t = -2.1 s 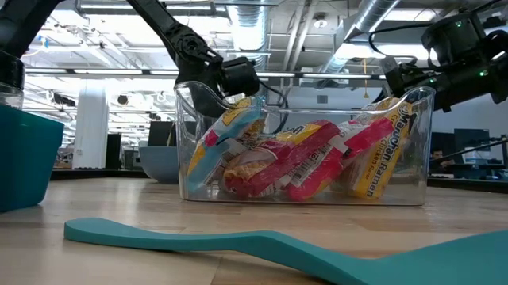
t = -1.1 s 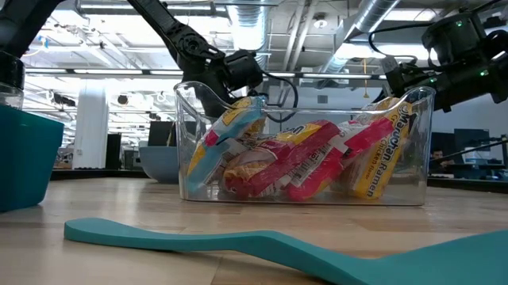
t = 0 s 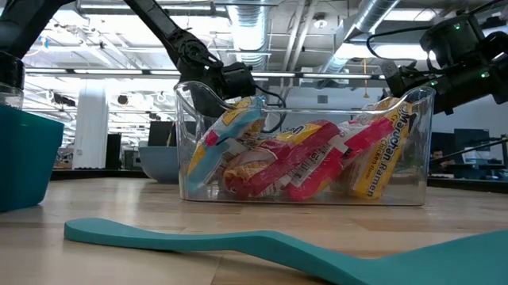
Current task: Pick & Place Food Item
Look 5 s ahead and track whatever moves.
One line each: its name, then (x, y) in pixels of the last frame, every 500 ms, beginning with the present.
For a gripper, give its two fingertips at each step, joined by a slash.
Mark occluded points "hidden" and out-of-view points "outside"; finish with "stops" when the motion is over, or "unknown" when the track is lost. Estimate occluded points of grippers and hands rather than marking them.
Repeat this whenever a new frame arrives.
robot's left gripper: (231, 178)/(233, 179) (228, 180)/(230, 181) (231, 179)/(235, 180) (231, 179)/(234, 180) (228, 185)/(231, 186) (229, 186)/(232, 187) (231, 187)/(232, 187) (231, 187)/(232, 187) (232, 176)/(232, 176) (240, 125)/(240, 125) (250, 96)/(250, 96)

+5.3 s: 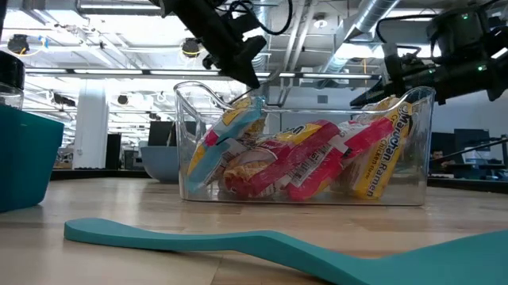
metal spoon: (256, 88) (271, 96) (275, 94) (276, 95) (272, 98) (271, 99) (271, 98) (271, 98) (271, 99) (271, 100) (274, 102)
robot's left gripper: (257, 86)/(257, 86) (270, 98)/(270, 98) (275, 95)/(275, 96) (273, 97)/(273, 97) (268, 99)/(268, 99) (268, 97)/(269, 97) (268, 97)/(269, 97) (269, 97)/(269, 97) (267, 97)/(268, 99) (266, 98)/(267, 100) (261, 95)/(264, 100)
robot's right gripper: (350, 104)/(352, 108) (349, 98)/(351, 102) (338, 67)/(339, 71) (323, 57)/(329, 69) (297, 62)/(305, 72) (288, 75)/(297, 83) (292, 81)/(298, 86) (293, 82)/(297, 85) (285, 99)/(285, 100) (285, 97)/(286, 97) (291, 101)/(291, 101)

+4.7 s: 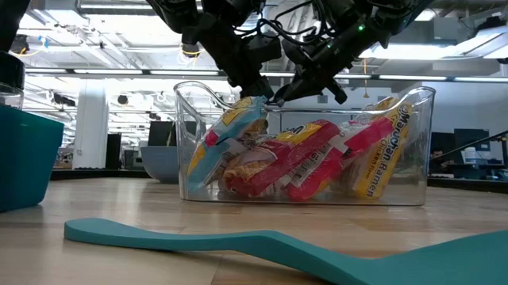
metal spoon: (271, 101) (277, 103) (310, 103) (328, 107) (327, 112) (331, 105) (336, 85) (339, 60) (338, 41) stops
robot's left gripper: (266, 97)/(268, 102) (255, 99)/(258, 104) (254, 101)/(257, 105) (252, 103)/(255, 107) (258, 108)/(262, 111) (285, 95)/(289, 95) (306, 72)/(310, 67) (316, 37)/(319, 30) (316, 22)/(319, 14) (313, 27)/(315, 19) (311, 30)/(313, 22)
robot's right gripper: (286, 97)/(286, 97) (296, 96)/(296, 96) (333, 88)/(333, 88) (345, 96)/(345, 96) (347, 108)/(347, 108) (356, 106)/(356, 106) (357, 92)/(357, 92) (359, 63)/(359, 63) (361, 53)/(361, 53) (360, 50)/(360, 50) (359, 54)/(359, 55)

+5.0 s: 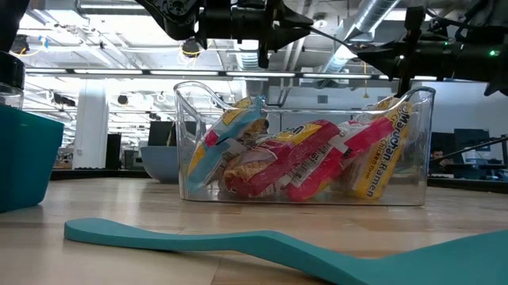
metal spoon: (337, 40) (337, 41) (337, 41) (336, 45) (332, 53) (325, 57) (305, 77) (301, 90) (307, 96) (314, 100) (317, 100)
robot's left gripper: (311, 30)/(313, 22) (311, 28)/(312, 24) (311, 27)/(312, 27) (312, 27)/(312, 27) (307, 38)/(307, 38) (304, 42)/(304, 42) (284, 48)/(284, 48) (282, 57)/(282, 57) (289, 71)/(289, 71) (296, 73)/(296, 73) (301, 70)/(301, 70)
robot's right gripper: (359, 54)/(359, 55) (359, 55)/(359, 55) (358, 56)/(358, 58) (356, 58)/(356, 65) (353, 66)/(353, 76) (350, 86)/(351, 96) (352, 88)/(353, 96) (340, 87)/(342, 93) (323, 81)/(325, 85) (316, 76)/(316, 80) (307, 85)/(308, 89)

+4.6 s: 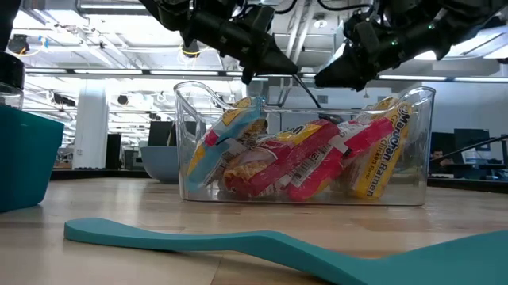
metal spoon: (315, 101) (317, 100) (319, 100) (318, 101) (317, 103) (316, 103) (316, 104) (316, 105) (319, 112) (329, 110) (341, 112)
robot's left gripper: (297, 71)/(297, 70) (301, 71)/(301, 71) (301, 70)/(301, 70) (300, 72)/(300, 72) (299, 74)/(299, 74) (299, 75)/(299, 75) (298, 75)/(299, 74) (296, 77)/(300, 71) (291, 85)/(295, 78) (287, 91)/(291, 85) (288, 90)/(292, 84)
robot's right gripper: (314, 78)/(315, 82) (307, 86)/(308, 89) (303, 82)/(304, 87) (290, 88)/(291, 90) (295, 84)/(296, 87) (296, 85)/(296, 86) (296, 85)/(296, 85) (298, 90)/(298, 90) (305, 103)/(305, 103) (312, 105)/(312, 105) (332, 86)/(332, 86)

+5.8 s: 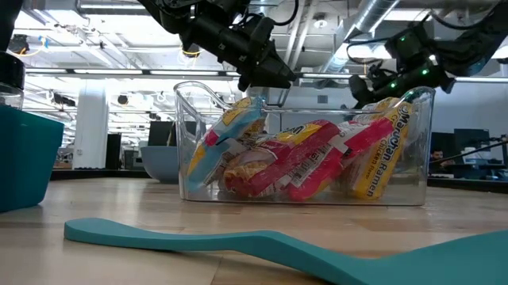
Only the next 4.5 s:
robot's right gripper: (345, 119)/(345, 119) (339, 127)/(339, 127) (360, 129)/(360, 129) (356, 133)/(356, 133) (351, 142)/(351, 142) (352, 147)/(353, 147) (351, 146)/(354, 149) (352, 142)/(355, 145) (351, 128)/(353, 132) (348, 77)/(348, 78)

